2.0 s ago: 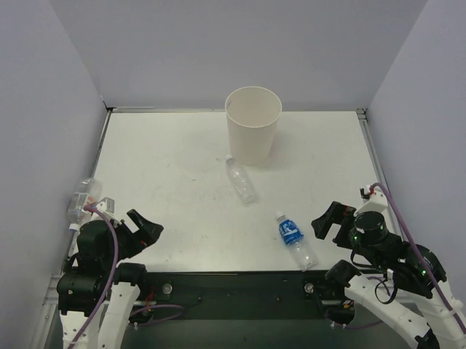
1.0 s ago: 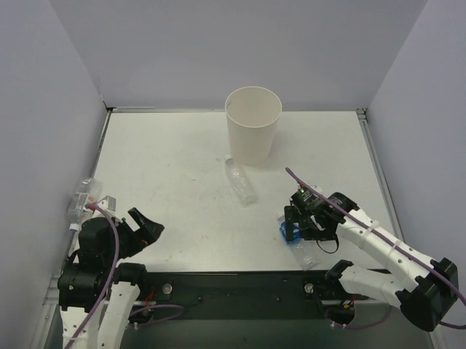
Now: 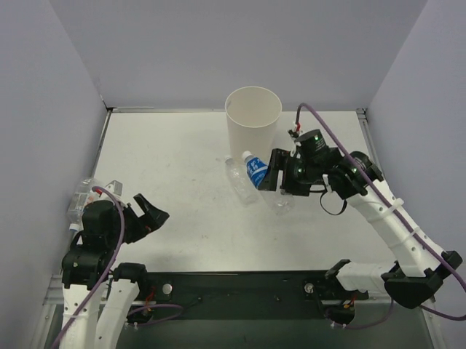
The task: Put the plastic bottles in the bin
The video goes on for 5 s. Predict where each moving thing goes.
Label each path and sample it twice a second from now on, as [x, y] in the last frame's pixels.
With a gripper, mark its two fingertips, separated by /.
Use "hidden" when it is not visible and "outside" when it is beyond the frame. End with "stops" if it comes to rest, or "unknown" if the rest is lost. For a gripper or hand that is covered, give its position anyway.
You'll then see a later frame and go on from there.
blue-label plastic bottle: [267, 182] [271, 125] [261, 116] hidden hidden hidden hidden hidden hidden hidden hidden
clear unlabelled plastic bottle: [241, 180] [241, 180] [241, 180] [241, 180] [241, 180] [241, 180] [240, 181] [237, 182] [257, 258] [280, 278] [283, 280]
robot's left gripper: [148, 224]/[168, 214] [147, 219]/[167, 209] [146, 219]/[166, 209] [145, 219]/[165, 209] [144, 219]/[165, 210] [140, 213]/[162, 204] [109, 214]/[136, 200] [113, 209]/[139, 195] [120, 209]/[144, 195] [128, 213]/[151, 199] [136, 219]/[159, 206]
robot's right gripper: [262, 188]/[280, 191] [265, 124]/[276, 138] [255, 101]/[262, 122] [255, 93]/[263, 121] [265, 174]/[289, 180] [250, 195]/[275, 189] [241, 196]/[261, 189] [243, 194]/[254, 190] [249, 191]/[257, 189] [259, 225]/[285, 221] [268, 257]/[296, 252]

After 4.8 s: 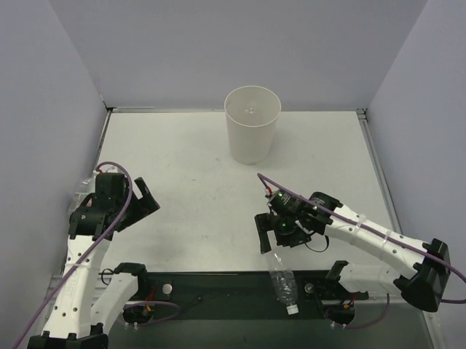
clear unlabelled plastic bottle: [282, 281] [284, 278] [261, 246] [260, 157] hidden hidden hidden [250, 116] stops
robot's left gripper: [135, 219]/[158, 206] [138, 219]/[161, 206] [135, 216]/[159, 203] [135, 212]/[158, 199] [131, 205]/[155, 192] [131, 203]/[155, 190] [121, 199]/[148, 188] [98, 193]/[126, 188] [94, 198]/[117, 200] [81, 198]/[104, 199] [81, 191]/[91, 191]
robot's right gripper: [262, 251]/[290, 245] [269, 264]/[296, 257] [250, 234]/[261, 231] [253, 119]/[266, 116] [246, 71]/[259, 70] [237, 74]/[266, 72] [238, 90]/[267, 90] [247, 174]/[275, 171] [244, 186]/[271, 181] [241, 191]/[269, 184] [237, 187]/[264, 180]

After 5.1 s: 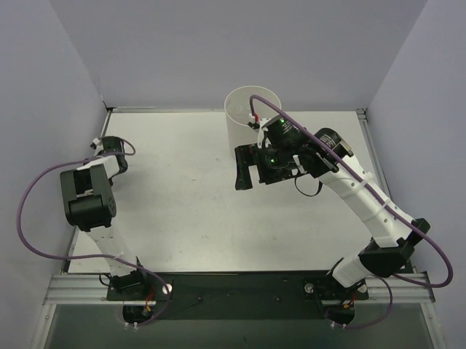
plastic bottle with white, blue and orange label: [82, 201] [82, 200] [83, 197] [83, 194] [91, 192] [135, 173] [198, 130] [249, 70] [255, 110] [256, 124] [256, 124]
robot's left gripper: [81, 190]/[91, 191] [90, 186]/[90, 186] [84, 177]/[100, 177] [80, 178]/[97, 180] [80, 181]/[93, 183] [132, 148]/[147, 148] [193, 102]/[208, 102] [242, 47]/[258, 51] [254, 95]/[273, 100] [234, 87]/[259, 90] [172, 169]/[195, 165]
robot's right gripper: [237, 187]/[264, 180] [237, 187]/[265, 180] [238, 188]/[265, 181] [238, 182]/[265, 176] [236, 180]/[264, 175] [238, 173]/[266, 168] [263, 167]/[290, 167] [282, 162]/[309, 165] [289, 162]/[316, 166] [288, 160]/[315, 166] [300, 188]/[327, 198]

